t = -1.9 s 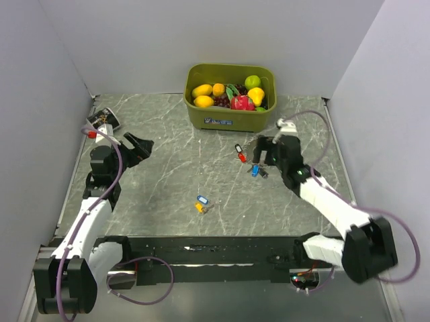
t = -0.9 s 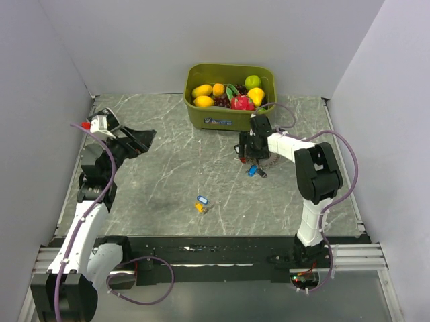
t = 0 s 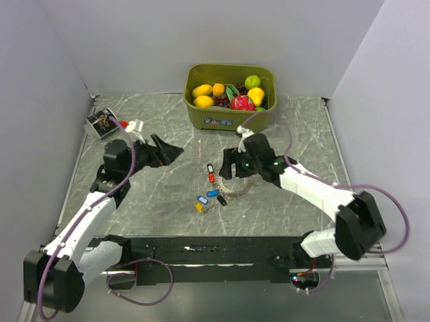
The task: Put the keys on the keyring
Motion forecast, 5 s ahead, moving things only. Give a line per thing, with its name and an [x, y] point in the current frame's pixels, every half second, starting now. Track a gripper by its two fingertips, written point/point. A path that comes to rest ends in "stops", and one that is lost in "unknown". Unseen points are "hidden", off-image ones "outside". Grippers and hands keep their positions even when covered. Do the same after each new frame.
metal keyring disc with tagged keys: [232, 182] [231, 181] [231, 181] [231, 181] [234, 182] [238, 186] stops
robot's left gripper: [168, 150]/[182, 150] [197, 177]/[213, 175] [203, 179]/[218, 177] [214, 182]/[219, 181] [220, 189]/[231, 188] [217, 185]/[236, 186] [199, 192]/[214, 189] [201, 185]/[213, 183] [197, 185]/[209, 183] [197, 187]/[208, 185] [198, 189]/[208, 187]
robot's right gripper: [221, 173]/[237, 170] [247, 185]/[263, 186] [243, 190]/[258, 193] [235, 187]/[248, 191] [237, 182]/[252, 186] [244, 177]/[261, 180] [230, 185]/[246, 183] [220, 180]/[230, 178] [219, 183]/[228, 181] [220, 182]/[225, 181] [223, 183]/[223, 183]

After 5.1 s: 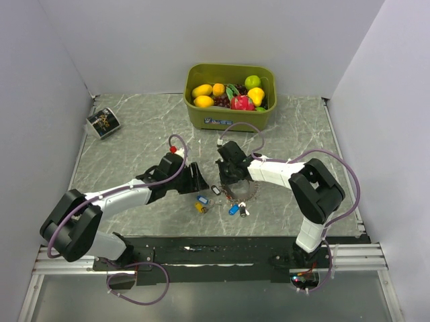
metal keyring disc with tagged keys: [239, 187] [239, 185] [233, 186] [232, 187] [229, 192] [225, 202] [224, 203] [223, 201] [225, 201] [225, 205] [224, 207]
robot's left gripper: [197, 189]/[208, 187] [192, 178]/[203, 177] [187, 162]/[199, 163] [199, 164]/[207, 170] [208, 171]/[212, 178] [218, 183]/[220, 191] [222, 187]/[224, 195] [224, 189]/[225, 195] [226, 192]/[226, 195] [227, 195]/[227, 195] [224, 196]/[224, 196]
robot's right gripper: [223, 183]/[223, 183] [226, 172]/[226, 172] [231, 174]/[231, 174] [235, 175]/[235, 175] [229, 186]/[229, 186] [226, 192]/[226, 192] [225, 192]/[225, 192] [225, 192]/[225, 192] [226, 190]/[226, 190] [227, 191]/[227, 191] [226, 191]/[229, 177]

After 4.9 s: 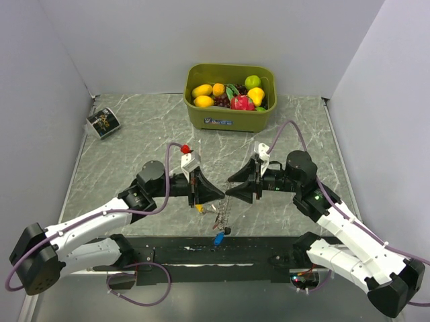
metal keyring disc with tagged keys: [224, 208] [224, 201] [219, 199] [214, 204] [205, 220] [207, 220] [208, 219] [210, 209] [216, 202] stops
robot's left gripper: [224, 196]/[224, 196] [223, 193]/[223, 193] [217, 190]/[217, 190] [211, 195]/[211, 195] [201, 213]/[201, 213] [203, 216]/[203, 216] [206, 208]/[206, 208] [210, 199]/[210, 199] [214, 197]/[214, 197] stops
robot's right gripper: [226, 191]/[228, 179] [230, 186]/[240, 165] [233, 184]/[245, 163] [233, 185]/[245, 165] [233, 187]/[245, 167] [233, 190]/[243, 169] [230, 197]/[233, 175] [221, 205]/[219, 194] [217, 202]/[216, 190] [217, 198]/[216, 191] [215, 194]/[215, 194]

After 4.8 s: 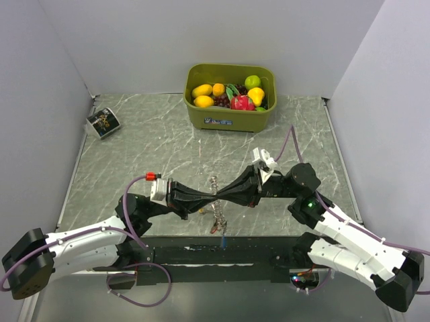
metal keyring disc with tagged keys: [217, 205] [216, 204] [219, 207] [220, 208] [220, 208] [220, 208] [217, 208] [212, 209] [207, 210] [197, 207] [182, 204]
robot's left gripper: [216, 197]/[216, 197] [216, 198]/[216, 198] [215, 182]/[218, 198] [217, 192]/[218, 205] [219, 196]/[220, 205] [221, 200]/[221, 200] [220, 201]/[220, 201] [211, 204]/[211, 204] [203, 205]/[203, 205] [195, 199]/[195, 199] [174, 194]/[174, 194]
robot's right gripper: [216, 195]/[216, 193] [215, 194]/[215, 194] [219, 197]/[219, 197] [221, 197]/[221, 197] [221, 198]/[221, 198] [221, 198]/[221, 198] [223, 206]/[223, 191] [223, 213]/[223, 185] [224, 212]/[225, 183] [218, 198]/[228, 177] [214, 194]/[228, 182]

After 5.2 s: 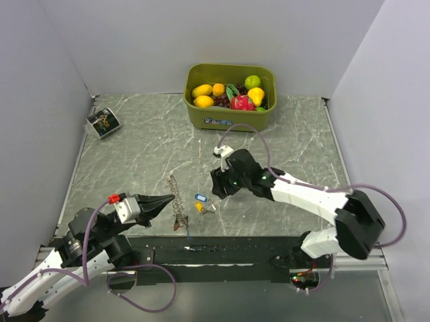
metal keyring disc with tagged keys: [177, 203] [181, 208] [184, 206] [185, 205] [185, 205] [184, 207] [195, 209] [201, 210] [206, 208] [209, 208] [209, 209]
key with blue tag: [203, 199] [203, 199] [203, 199] [203, 198] [206, 196] [215, 188] [225, 194] [226, 201] [222, 204] [219, 205] [216, 206]
robot's left gripper: [174, 195]/[174, 195] [178, 197]/[178, 197] [181, 197]/[181, 197] [181, 197]/[181, 197] [181, 197]/[181, 197] [183, 198]/[183, 198] [193, 200]/[193, 200] [199, 201]/[199, 201] [204, 201]/[204, 201] [206, 200]/[206, 200] [208, 200]/[208, 200]
robot's right gripper: [213, 192]/[223, 185] [203, 198]/[210, 193] [206, 200]/[211, 197] [208, 199]/[208, 199] [208, 196]/[208, 196] [218, 184]/[218, 184] [230, 191]/[230, 191] [228, 196]/[228, 196] [222, 201]/[222, 201] [219, 200]/[219, 200] [215, 200]/[215, 200]

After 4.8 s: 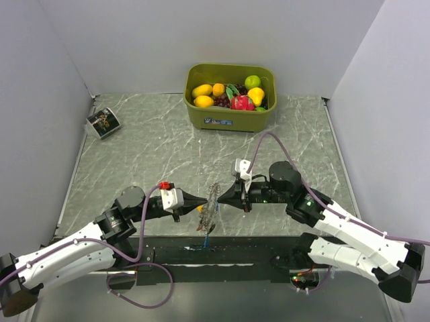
robot's right gripper: [217, 199]/[217, 199] [214, 201]/[214, 201] [213, 199]/[213, 199] [213, 197]/[213, 197] [213, 197]/[213, 197] [213, 195]/[213, 195] [213, 195]/[213, 195] [216, 201]/[220, 184] [215, 207]/[215, 192] [212, 208]/[212, 197] [211, 205]/[211, 202]

